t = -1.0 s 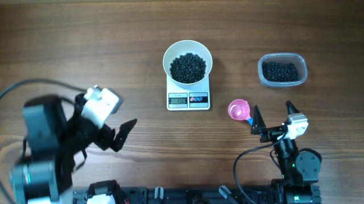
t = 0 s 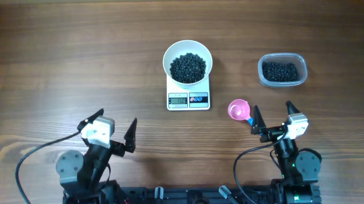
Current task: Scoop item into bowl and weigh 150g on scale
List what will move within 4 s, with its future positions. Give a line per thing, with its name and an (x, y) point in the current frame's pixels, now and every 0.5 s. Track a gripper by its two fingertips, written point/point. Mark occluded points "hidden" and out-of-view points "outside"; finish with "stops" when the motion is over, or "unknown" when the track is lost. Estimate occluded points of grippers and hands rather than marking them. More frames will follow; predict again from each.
robot's left gripper: (104, 110)/(135, 119) (99, 109)/(128, 110) stops

